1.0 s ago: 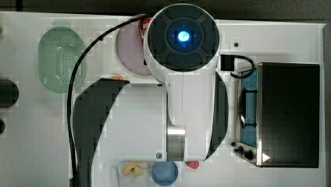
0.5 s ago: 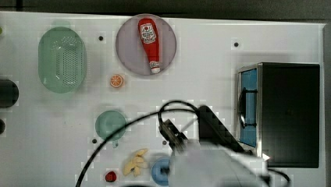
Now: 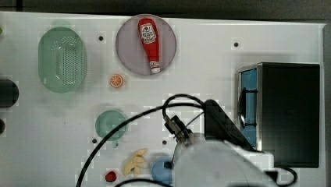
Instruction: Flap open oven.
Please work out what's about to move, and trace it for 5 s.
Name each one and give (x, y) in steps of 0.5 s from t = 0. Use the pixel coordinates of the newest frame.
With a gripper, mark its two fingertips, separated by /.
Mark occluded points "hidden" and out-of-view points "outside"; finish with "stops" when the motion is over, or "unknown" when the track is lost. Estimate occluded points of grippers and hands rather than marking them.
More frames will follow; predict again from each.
blue oven door with black handle: (249, 106) (249, 106) (249, 106) (249, 106) (249, 106) (249, 106) (249, 106) (249, 106) (246, 106) (235, 106) (222, 106)
gripper: (197, 152)/(181, 130) (196, 147)/(188, 137) (219, 131)/(210, 125) (255, 123)/(245, 119) (263, 114)/(254, 112) (257, 117)/(249, 116) (259, 113)/(251, 112) (258, 112)/(249, 112) (247, 110)/(239, 110) (229, 107)/(221, 108) (207, 108)/(201, 109)

